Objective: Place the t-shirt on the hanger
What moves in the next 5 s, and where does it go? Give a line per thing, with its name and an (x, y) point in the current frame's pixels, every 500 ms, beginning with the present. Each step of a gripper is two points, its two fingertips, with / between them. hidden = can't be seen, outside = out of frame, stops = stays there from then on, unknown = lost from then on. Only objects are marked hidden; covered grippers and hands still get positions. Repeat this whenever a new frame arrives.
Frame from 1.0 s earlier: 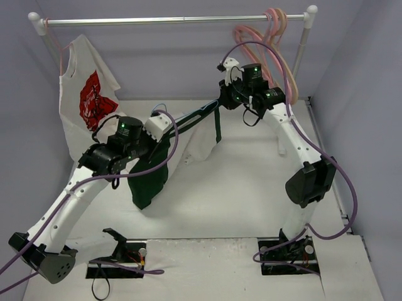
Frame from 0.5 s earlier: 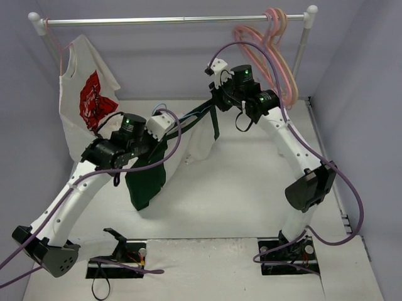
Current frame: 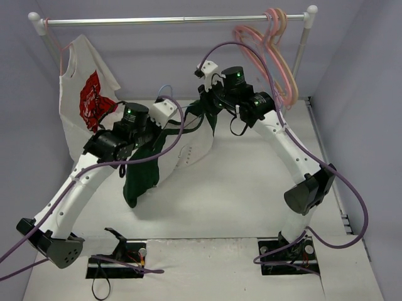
white t-shirt with green sleeves: (170, 149) (175, 142) (172, 157) (175, 158) (174, 160) (174, 161) (178, 154) (183, 129) (184, 99) (189, 94) (176, 100)
blue wire hanger: (177, 114) (179, 108) (182, 119) (183, 123) (183, 124) (184, 125) (183, 116) (181, 84) (179, 44) (180, 35) (169, 40)
robot's left gripper: (157, 134)/(157, 135) (170, 129)/(171, 129) (170, 138)/(171, 139) (170, 140)/(171, 140) (171, 143)/(172, 144) (172, 143)/(172, 143) (164, 138)/(164, 139) (109, 117)/(129, 120) (88, 107)/(111, 104) (89, 119)/(112, 116) (96, 131)/(117, 127)
robot's right gripper: (198, 106)/(198, 106) (182, 97)/(182, 97) (193, 118)/(194, 118) (214, 103)/(221, 95) (221, 113)/(224, 101) (205, 129)/(206, 117) (206, 124)/(206, 122) (217, 108)/(217, 107) (216, 59)/(217, 58) (209, 70)/(209, 69) (189, 68)/(190, 68)

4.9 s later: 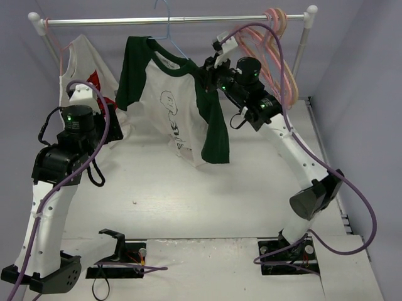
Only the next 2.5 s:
white t-shirt with green sleeves: (177, 100) (172, 98) (160, 103) (161, 103) (164, 103) (166, 104)
blue wire hanger: (169, 40) (164, 41) (152, 54) stops
robot's left gripper: (96, 129)/(117, 125) (97, 138)/(118, 134) (98, 141)/(119, 138) (97, 144)/(118, 141) (98, 154)/(120, 152) (96, 161)/(117, 159)
robot's right gripper: (192, 71)/(193, 70) (174, 67)/(175, 67) (154, 84)/(163, 81) (162, 91)/(187, 80) (229, 124)/(256, 115) (247, 138)/(275, 129)

